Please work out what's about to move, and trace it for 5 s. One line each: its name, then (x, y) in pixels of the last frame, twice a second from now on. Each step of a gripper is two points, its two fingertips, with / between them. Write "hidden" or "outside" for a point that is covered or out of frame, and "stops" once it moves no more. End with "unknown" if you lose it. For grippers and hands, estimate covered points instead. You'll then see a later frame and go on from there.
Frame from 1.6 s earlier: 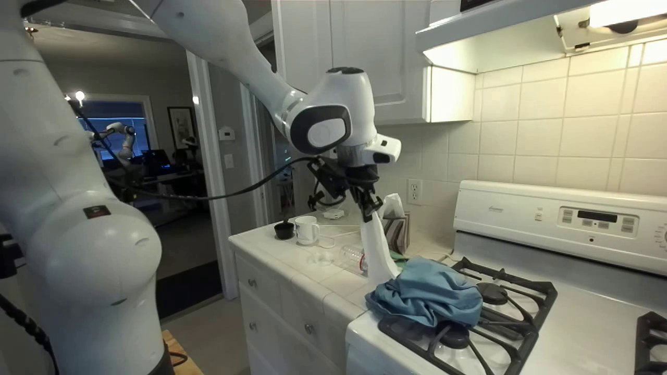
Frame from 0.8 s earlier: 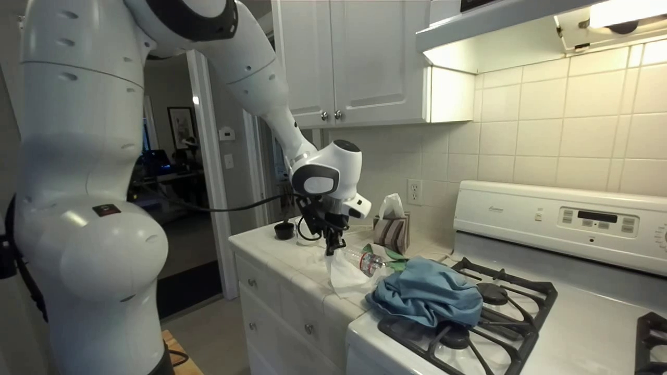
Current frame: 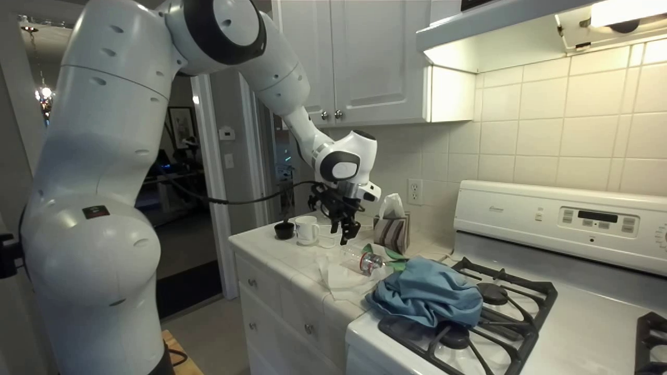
white tissue: (346, 279) (346, 279) (346, 279) (346, 279) (346, 281) (346, 282) (346, 280) (358, 273) (369, 267) (375, 261) (362, 257)
clear plastic bottle: (362, 260) (362, 260) (362, 260) (362, 260) (362, 260) (362, 260) (363, 260) (372, 260) (387, 254) (398, 249) (392, 251)
gripper: (343, 244)/(335, 234) (362, 251)/(341, 240) (397, 270)/(372, 261) (383, 269)/(359, 262) (350, 276)/(327, 269) (342, 281)/(329, 277) (340, 276)/(339, 276) (355, 268)/(355, 268) (379, 259)/(378, 259) (369, 259)/(368, 259) (337, 259)/(336, 258)

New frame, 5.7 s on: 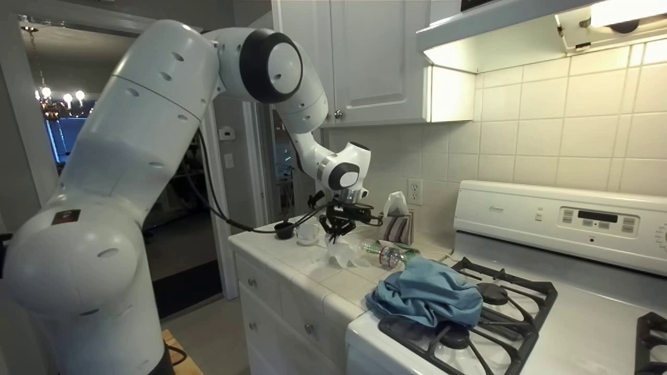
white tissue: (343, 251) (335, 255) (327, 258) (324, 259) (324, 259) (324, 262) (331, 262) (347, 265) (339, 268) (314, 265) (326, 270)
gripper: (332, 243)/(332, 243) (316, 254)/(316, 254) (316, 263)/(307, 261) (329, 242)/(308, 241) (331, 256)/(307, 257) (331, 259)/(308, 264) (334, 260)/(322, 263) (363, 267)/(360, 268) (345, 271)/(342, 271) (313, 267)/(309, 267) (327, 273)/(323, 273)

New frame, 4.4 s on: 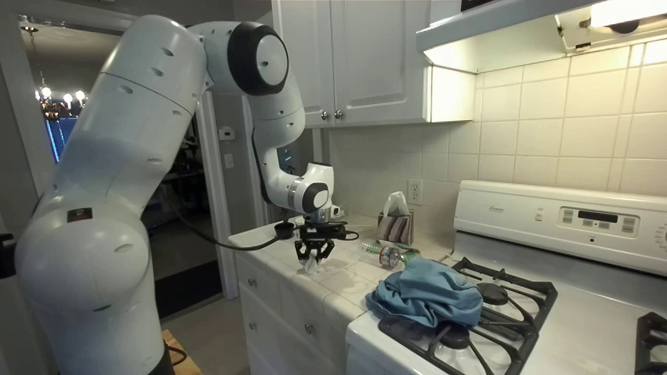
white tissue: (312, 265) (324, 269) (336, 273) (343, 276) (335, 268) (340, 256) (346, 251) (353, 253) (372, 260) (357, 262) (328, 261)
clear plastic bottle: (382, 254) (382, 254) (382, 254) (382, 254) (382, 254) (385, 254) (388, 253) (393, 254) (409, 258) (415, 260) (416, 260)
gripper: (316, 267)/(312, 267) (322, 271)/(319, 271) (347, 276)/(343, 276) (350, 278)/(346, 278) (343, 270)/(340, 270) (348, 256)/(344, 256) (352, 252)/(349, 252) (359, 254)/(356, 254) (386, 264)/(383, 264) (370, 267)/(367, 268) (328, 263)/(325, 263)

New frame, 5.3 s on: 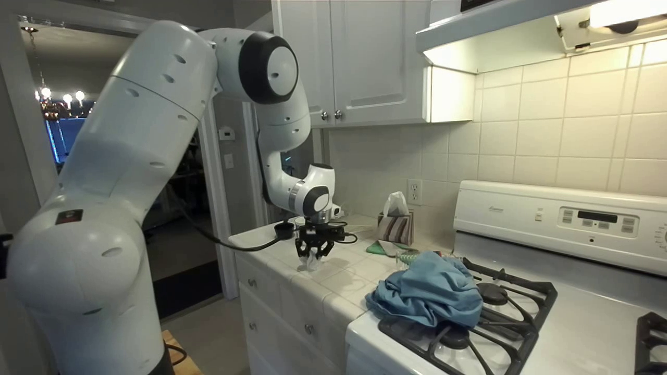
white tissue: (311, 261) (310, 261) (310, 261) (310, 262) (310, 264) (312, 267) (311, 263) (329, 257) (351, 258) (357, 262) (356, 267)
gripper: (315, 264)/(312, 264) (316, 264)/(299, 264) (322, 257)/(298, 257) (319, 256)/(303, 257) (313, 260)/(311, 260) (314, 266)/(314, 266) (313, 261)/(313, 261) (327, 256)/(327, 256) (364, 258)/(364, 258) (352, 263)/(352, 263) (336, 269)/(336, 269)

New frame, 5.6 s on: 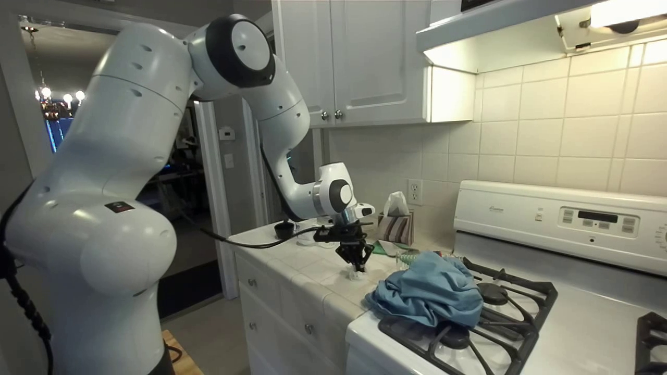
white tissue: (353, 273) (361, 270) (368, 267) (374, 264) (353, 277) (338, 284) (344, 271) (350, 259) (343, 253) (321, 253) (316, 259)
gripper: (362, 273)/(361, 273) (374, 270)/(374, 270) (382, 265)/(382, 265) (382, 265)/(381, 265) (366, 279)/(366, 279) (338, 287)/(338, 287) (343, 275)/(343, 275) (355, 258)/(354, 258) (348, 253)/(348, 253) (321, 253)/(321, 253) (294, 262)/(294, 262)

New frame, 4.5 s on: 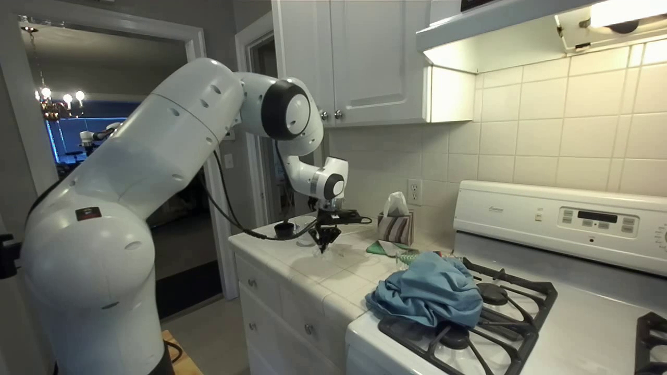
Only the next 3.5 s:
white tissue: (321, 252) (317, 259) (317, 265) (352, 271) (375, 269) (381, 259) (371, 257) (365, 255)
gripper: (324, 253)/(323, 253) (294, 261)/(294, 261) (318, 265)/(318, 265) (355, 272)/(355, 272) (380, 269)/(380, 269) (382, 253)/(381, 253) (388, 236)/(382, 236) (367, 242)/(348, 240)

